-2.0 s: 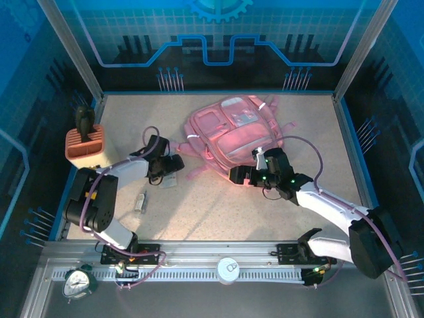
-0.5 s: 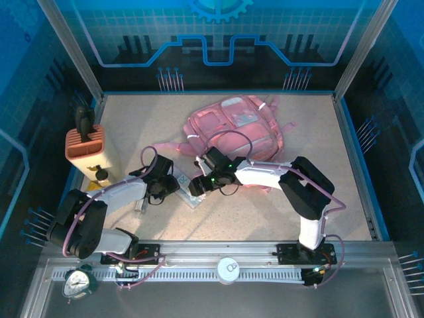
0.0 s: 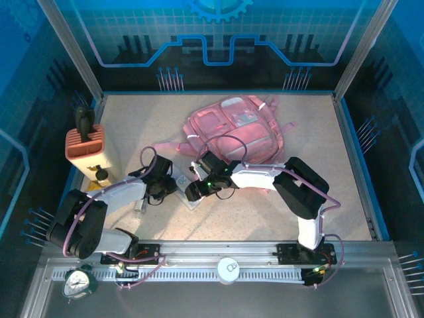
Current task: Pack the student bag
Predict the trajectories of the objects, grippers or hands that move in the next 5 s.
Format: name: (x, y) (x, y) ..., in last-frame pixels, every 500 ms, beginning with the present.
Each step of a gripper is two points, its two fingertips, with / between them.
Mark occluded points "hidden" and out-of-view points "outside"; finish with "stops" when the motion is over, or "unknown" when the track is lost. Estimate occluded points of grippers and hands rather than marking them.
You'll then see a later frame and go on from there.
pink backpack: (234, 138) (234, 138) (234, 138) (234, 138) (234, 138) (234, 138) (234, 138) (234, 138) (234, 142) (233, 146) (231, 148)
ruler set in clear plastic pouch: (184, 187) (184, 187) (184, 186) (189, 175) (213, 156) (248, 144) (281, 151) (286, 152) (274, 158) (249, 155) (233, 150)
robot's left gripper: (170, 190)/(173, 188) (171, 190)/(173, 188) (171, 190)/(174, 188) (168, 185)/(174, 181) (175, 169)/(184, 167) (211, 156)/(222, 161) (239, 156)/(249, 166) (244, 150)/(249, 157) (241, 136)/(241, 136) (229, 128)/(230, 128) (228, 131)/(229, 131)
robot's right gripper: (189, 197)/(200, 192) (190, 197)/(198, 194) (195, 197)/(196, 197) (199, 191)/(199, 190) (224, 168)/(224, 168) (256, 162)/(256, 162) (283, 166)/(284, 166) (287, 167)/(287, 167) (286, 171)/(286, 172) (251, 174)/(252, 175) (237, 154)/(243, 157)

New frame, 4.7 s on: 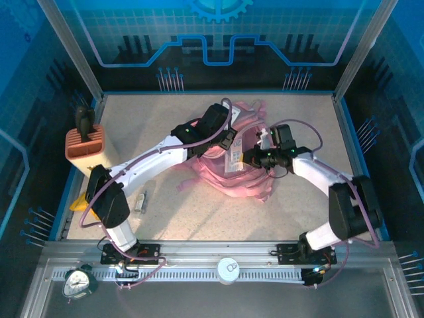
robot's left gripper: (228, 130)/(229, 131) (229, 131)/(229, 131) (229, 131)/(230, 132) (228, 132)/(229, 132) (204, 144)/(216, 145) (186, 153)/(193, 149) (190, 153)/(195, 150) (195, 149)/(195, 149) (211, 159)/(211, 159) (214, 161)/(214, 161) (214, 161)/(214, 161)
robot's right gripper: (241, 160)/(241, 160) (239, 154)/(247, 157) (231, 171)/(235, 171) (235, 162)/(242, 162) (247, 177)/(260, 175) (230, 182)/(245, 180) (227, 185)/(243, 183) (226, 181)/(245, 180) (250, 148)/(269, 153) (244, 166)/(261, 165) (225, 179)/(234, 176)

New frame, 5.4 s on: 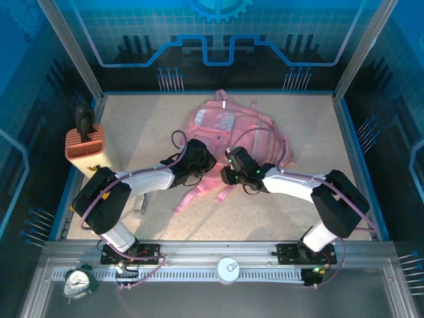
robot's left gripper: (214, 161)/(214, 161) (213, 161)/(213, 161) (213, 160)/(213, 160) (212, 160)/(212, 160) (213, 160)/(213, 160) (211, 158)/(211, 158) (200, 144)/(200, 144) (191, 149)/(197, 144) (212, 168)/(218, 163) (213, 172)/(216, 169) (205, 163)/(205, 163)
robot's right gripper: (225, 173)/(232, 172) (225, 171)/(228, 170) (227, 172)/(227, 172) (241, 175)/(241, 175) (236, 176)/(240, 175) (249, 175)/(249, 175) (245, 178)/(245, 178) (223, 182)/(224, 182) (224, 184)/(225, 184) (223, 185)/(224, 185) (233, 181)/(234, 181)

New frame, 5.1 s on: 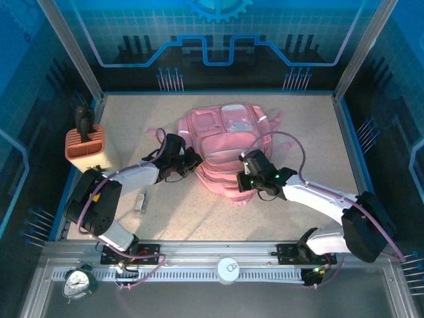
robot's left gripper: (201, 161)/(201, 161) (199, 152)/(200, 151) (191, 159)/(197, 152) (207, 173)/(213, 164) (214, 175)/(218, 169) (213, 169)/(213, 169) (192, 159)/(193, 159) (182, 159)/(188, 152) (203, 177)/(209, 169) (211, 174)/(211, 174) (199, 170)/(199, 170)
robot's right gripper: (240, 179)/(241, 179) (236, 177)/(236, 177) (230, 181)/(230, 181) (229, 182)/(230, 181) (229, 182)/(229, 182) (235, 180)/(236, 180) (237, 178)/(238, 178) (223, 183)/(224, 183) (223, 184)/(223, 184) (225, 183)/(225, 183) (241, 173)/(242, 173)

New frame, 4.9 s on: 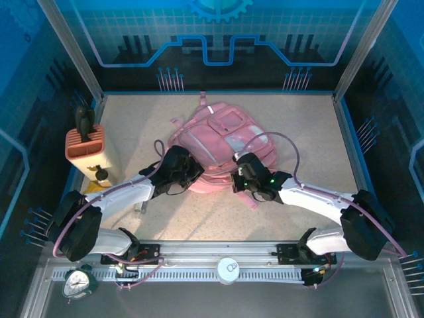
robot's left gripper: (201, 170)/(202, 170) (195, 170)/(195, 169) (186, 173)/(198, 166) (190, 173)/(212, 166) (187, 171)/(210, 164) (185, 173)/(208, 166) (187, 175)/(211, 171) (197, 178)/(221, 173) (203, 179)/(225, 171) (196, 175)/(218, 165) (193, 176)/(211, 167)
robot's right gripper: (235, 176)/(235, 176) (244, 172)/(244, 172) (238, 174)/(249, 172) (227, 167)/(239, 167) (222, 162)/(230, 163) (223, 162)/(231, 163) (225, 161)/(226, 161) (226, 157)/(227, 157) (225, 157)/(225, 157) (224, 155)/(224, 155) (222, 155)/(222, 155)

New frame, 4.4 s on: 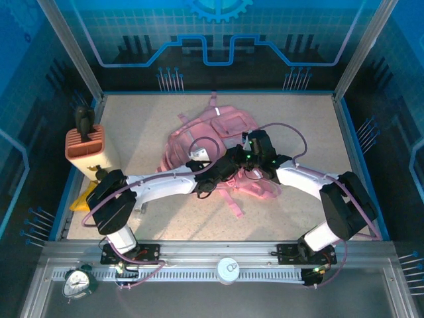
pink backpack: (218, 151) (217, 151) (216, 151) (216, 151) (216, 151) (216, 151) (216, 151) (219, 152) (223, 153) (227, 154) (227, 153)
robot's left gripper: (197, 176)/(219, 167) (196, 174)/(214, 166) (193, 179)/(210, 172) (206, 173)/(216, 168) (202, 176)/(209, 171) (206, 172)/(208, 171) (202, 171)/(202, 171) (204, 175)/(204, 175) (234, 182)/(234, 182) stops
robot's right gripper: (224, 156)/(224, 156) (222, 155)/(223, 155) (222, 155)/(222, 156) (221, 156)/(222, 156) (221, 156)/(222, 156) (222, 157)/(222, 157) (224, 157)/(224, 157) (233, 154)/(233, 154) (249, 136)/(257, 141) (240, 167)/(247, 173) (237, 171)/(237, 171)

